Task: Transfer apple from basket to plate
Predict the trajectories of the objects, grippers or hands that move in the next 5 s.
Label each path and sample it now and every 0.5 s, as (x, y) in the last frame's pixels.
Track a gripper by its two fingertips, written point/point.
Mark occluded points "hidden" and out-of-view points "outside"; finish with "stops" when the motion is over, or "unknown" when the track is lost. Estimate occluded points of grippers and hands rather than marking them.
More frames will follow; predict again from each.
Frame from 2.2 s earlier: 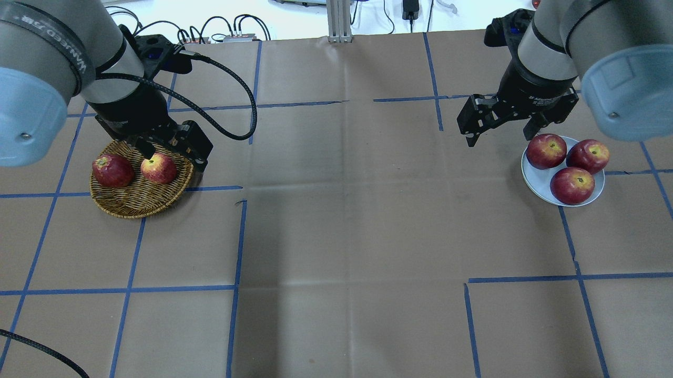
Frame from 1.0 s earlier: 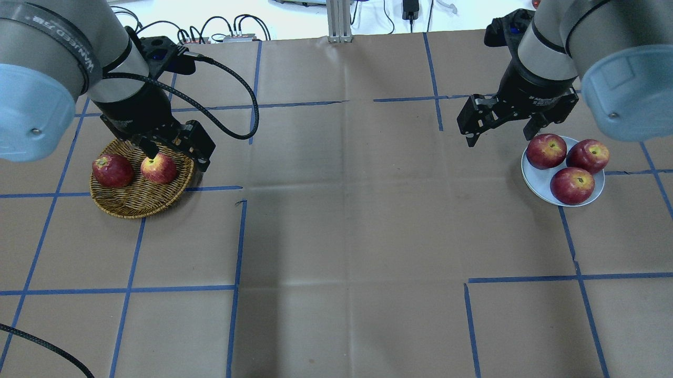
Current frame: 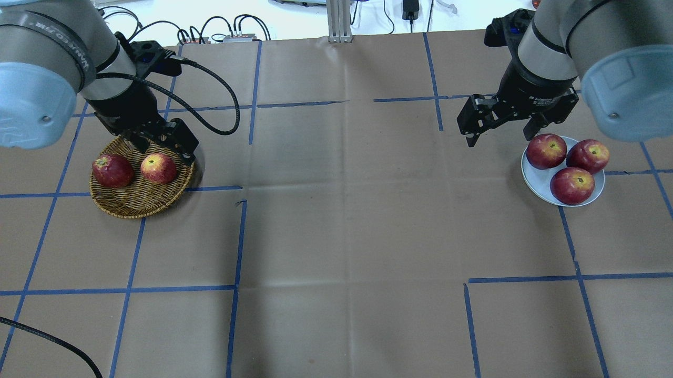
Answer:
red-yellow apple: (159, 168) (159, 168) (159, 168) (159, 168) (157, 166) (189, 154) (243, 144) (316, 162) (339, 165) stops
robot's left gripper: (148, 149)/(190, 160) (121, 145)/(156, 156) (130, 149)/(161, 159) (140, 163)/(170, 172) (149, 167)/(167, 173) (163, 151)/(180, 155) (236, 142)/(256, 145) (308, 159)/(327, 161) (332, 163)/(351, 165) (329, 165)/(360, 170) (310, 150)/(348, 154)

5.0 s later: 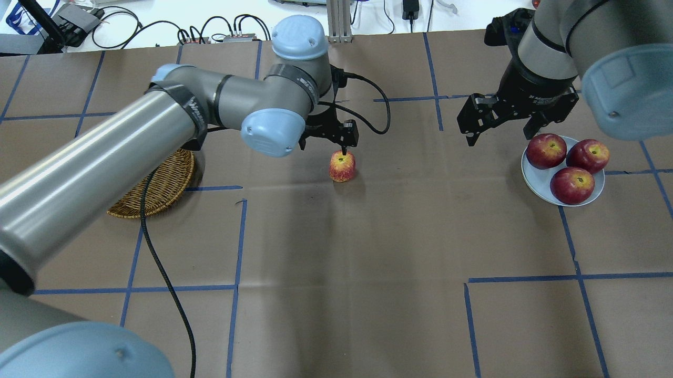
red-yellow apple: (343, 167) (343, 167) (343, 167) (343, 167) (343, 167) (343, 167) (342, 165) (350, 150) (423, 126) (508, 115) (585, 130)
robot's left gripper: (305, 147)/(343, 152) (223, 125)/(267, 130) (174, 131)/(223, 138) (174, 147)/(222, 153) (175, 152)/(222, 157) (175, 152)/(222, 158) (175, 152)/(222, 157) (175, 148)/(222, 153) (175, 145)/(222, 151) (176, 148)/(223, 154) (177, 150)/(224, 156)
robot's right gripper: (471, 140)/(524, 135) (471, 139)/(524, 134) (443, 132)/(493, 127) (358, 137)/(403, 135) (327, 153)/(366, 152) (325, 166)/(361, 165) (330, 169)/(356, 168) (337, 153)/(359, 153) (394, 122)/(419, 121) (506, 115)/(532, 112) (571, 132)/(596, 128)

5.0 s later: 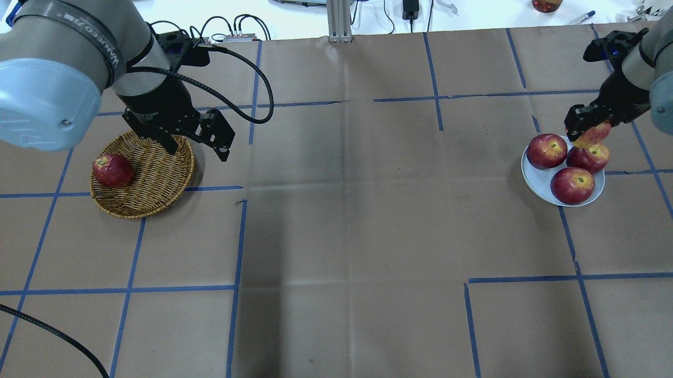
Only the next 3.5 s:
red-yellow apple: (592, 131) (588, 140) (588, 149) (583, 153) stops
robot's right gripper: (572, 134)/(598, 130) (574, 146)/(597, 142) (574, 151)/(597, 148) (569, 156)/(599, 151) (570, 134)/(611, 125) (544, 111)/(589, 102) (478, 122)/(529, 118) (468, 125)/(522, 122)

